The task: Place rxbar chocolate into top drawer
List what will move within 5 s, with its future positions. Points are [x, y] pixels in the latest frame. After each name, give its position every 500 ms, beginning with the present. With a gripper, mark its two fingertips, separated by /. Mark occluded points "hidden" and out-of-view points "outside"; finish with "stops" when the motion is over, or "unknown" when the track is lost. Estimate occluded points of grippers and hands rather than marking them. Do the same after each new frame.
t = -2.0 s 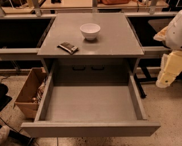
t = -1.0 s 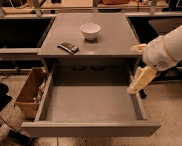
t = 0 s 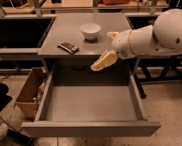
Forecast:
robot gripper: [92, 68]/[107, 34] [90, 67]/[106, 34] [80, 63]/[99, 37] [71, 57]/[91, 39] [65, 50]/[84, 34] [64, 50]/[83, 35] [62, 54]/[78, 39] [62, 53]/[76, 39] [62, 52]/[74, 40] [63, 51]/[72, 42] [65, 49]/[70, 43]

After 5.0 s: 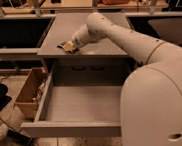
black chocolate rxbar: [68, 47] [68, 47] [69, 46] [75, 58] [84, 82] [90, 100] [93, 102] [92, 104] [91, 106] [91, 108] [91, 108]
robot gripper: [65, 49]/[70, 43] [65, 49]/[70, 43] [66, 48]/[71, 42] [71, 61]/[77, 52] [80, 85]/[86, 76] [86, 103]/[92, 94] [88, 104]/[96, 96] [87, 107]/[98, 92] [87, 110]/[101, 88] [89, 111]/[105, 83] [97, 106]/[110, 77]

